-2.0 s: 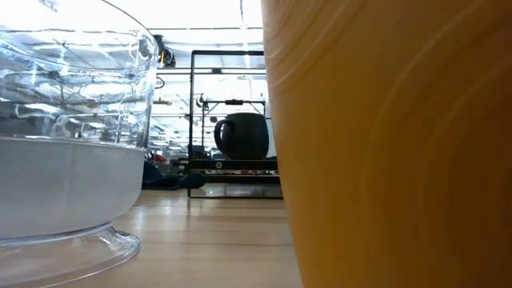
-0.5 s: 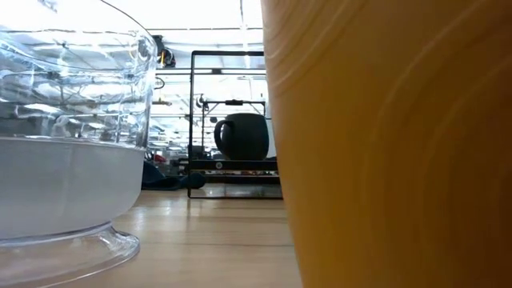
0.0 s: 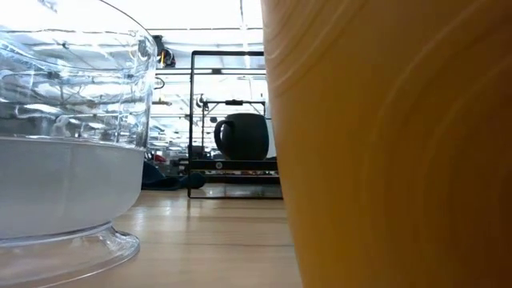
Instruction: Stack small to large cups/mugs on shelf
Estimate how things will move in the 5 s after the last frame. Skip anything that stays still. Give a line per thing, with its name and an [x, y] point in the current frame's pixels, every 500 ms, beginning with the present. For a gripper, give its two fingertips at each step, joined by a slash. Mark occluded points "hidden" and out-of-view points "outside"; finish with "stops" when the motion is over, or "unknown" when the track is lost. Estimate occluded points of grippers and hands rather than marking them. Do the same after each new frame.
robot's right gripper: [327, 28]/[327, 30] [337, 70]/[337, 72] [346, 98]/[346, 98] [341, 86]/[341, 86] [330, 97]/[330, 98] [325, 109]/[325, 110] [320, 106]/[320, 106] [320, 120]/[320, 120] [309, 126]/[309, 126] [308, 130]/[307, 132] [307, 130]/[307, 132]

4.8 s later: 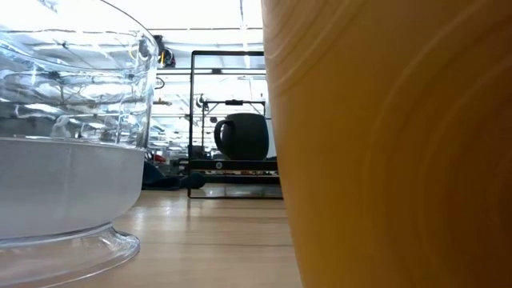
robot's right gripper: [307, 130]/[307, 132] [307, 131]/[304, 137] [308, 128]/[304, 137] [319, 108]/[312, 121] [351, 2]/[338, 20] outside outside outside outside outside outside

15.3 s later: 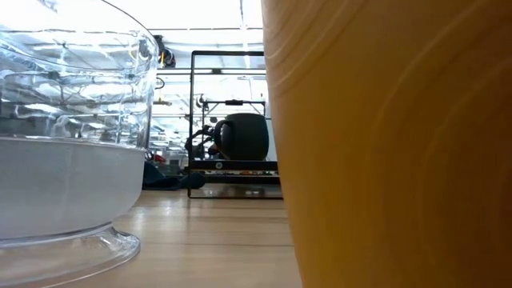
white cup: hidden hidden hidden [229, 71] [220, 100] [227, 116] [234, 123] [234, 130] [229, 131] stops
robot's left gripper: outside [256, 34]/[264, 10] [250, 61]/[254, 38] [231, 91]/[233, 72] [222, 113]/[225, 96] [232, 131]/[235, 116] [238, 136]/[244, 124] [236, 151]/[244, 137] [236, 151]/[244, 137] [237, 145]/[246, 129] [235, 149]/[245, 133]

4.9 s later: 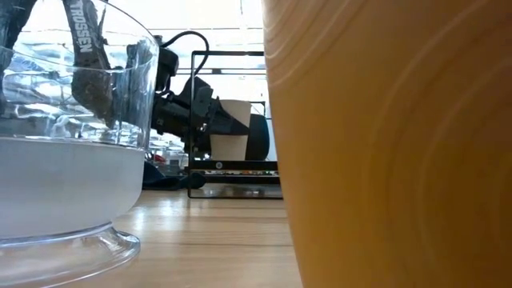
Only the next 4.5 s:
robot's left gripper: [237, 144]/[247, 128] [231, 144]/[240, 131] [220, 148]/[228, 136] [200, 144]/[204, 118] [172, 57]/outside outside outside outside outside outside

